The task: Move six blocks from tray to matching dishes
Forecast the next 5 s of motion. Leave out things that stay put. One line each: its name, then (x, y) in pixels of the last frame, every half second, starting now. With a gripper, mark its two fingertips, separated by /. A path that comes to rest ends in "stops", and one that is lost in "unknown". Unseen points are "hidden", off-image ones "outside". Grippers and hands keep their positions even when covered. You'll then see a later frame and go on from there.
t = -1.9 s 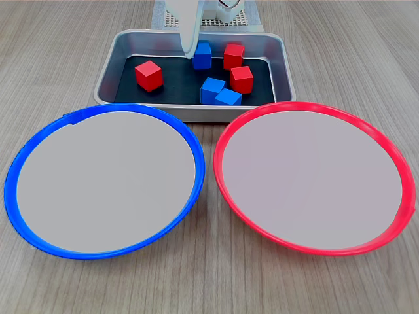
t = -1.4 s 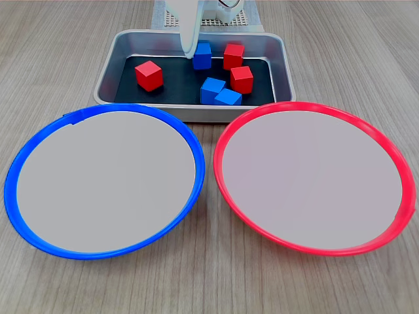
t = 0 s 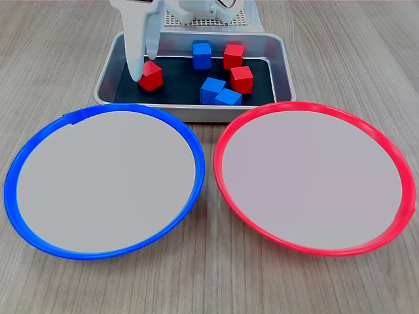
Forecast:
red block: (149, 76) (156, 73) (163, 70) (230, 126) (312, 205) (305, 208) stops
blue block: (213, 92) (213, 92) (213, 92) (213, 92) (213, 92) (213, 92) (213, 92) (185, 125) (139, 180) (111, 213) (111, 213)
blue block: (228, 102) (228, 102) (228, 102) (228, 102) (228, 102) (228, 102) (228, 102) (229, 102) (230, 102) (228, 96) (223, 80)
white robot gripper: (136, 80)/(152, 59) (144, 79)/(158, 59) (153, 77)/(164, 60) (243, 102)/(224, 85) (318, 107)/(277, 94) (210, 70)/(213, 50) (201, 96)/(210, 69) (189, 113)/(199, 88) (158, 128)/(172, 102) (153, 127)/(163, 101) (185, 101)/(182, 78)

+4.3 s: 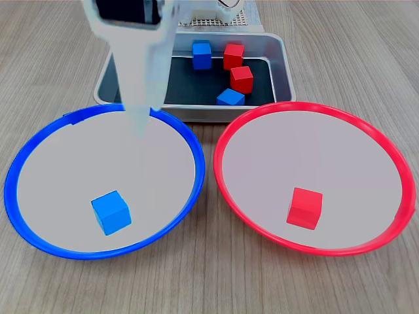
blue block: (111, 213) (111, 213) (111, 213) (111, 213) (110, 213) (103, 213) stops
blue block: (230, 102) (225, 86) (220, 71) (199, 77) (134, 160) (131, 191) stops
red block: (242, 80) (242, 80) (242, 80) (242, 80) (242, 80) (242, 80) (242, 79) (253, 92) (306, 160) (323, 190) (323, 190)
white robot gripper: (139, 137)/(156, 110) (172, 112)/(174, 87) (205, 86)/(193, 65) (213, 84)/(195, 63) (146, 142)/(153, 118) (181, 72)/(183, 63) (216, 82)/(214, 66) (255, 94)/(245, 73) (311, 118)/(277, 99) (263, 76)/(249, 68) (234, 48)/(218, 45)

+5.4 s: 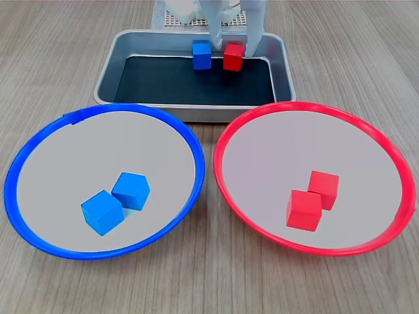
red block: (233, 57) (240, 43) (293, 166) (280, 183) stops
blue block: (202, 56) (202, 56) (202, 56) (202, 56) (202, 56) (202, 56) (198, 53) (151, 164) (130, 209) stops
white robot gripper: (249, 56)/(218, 50) (250, 48)/(227, 34) (329, 152)/(283, 122) (215, 46)/(205, 44) (214, 52)/(197, 50) (214, 57)/(189, 56) (210, 57)/(185, 55) (141, 152)/(123, 126) (94, 97)/(98, 94) (194, 38)/(197, 43) (197, 50)/(200, 55)

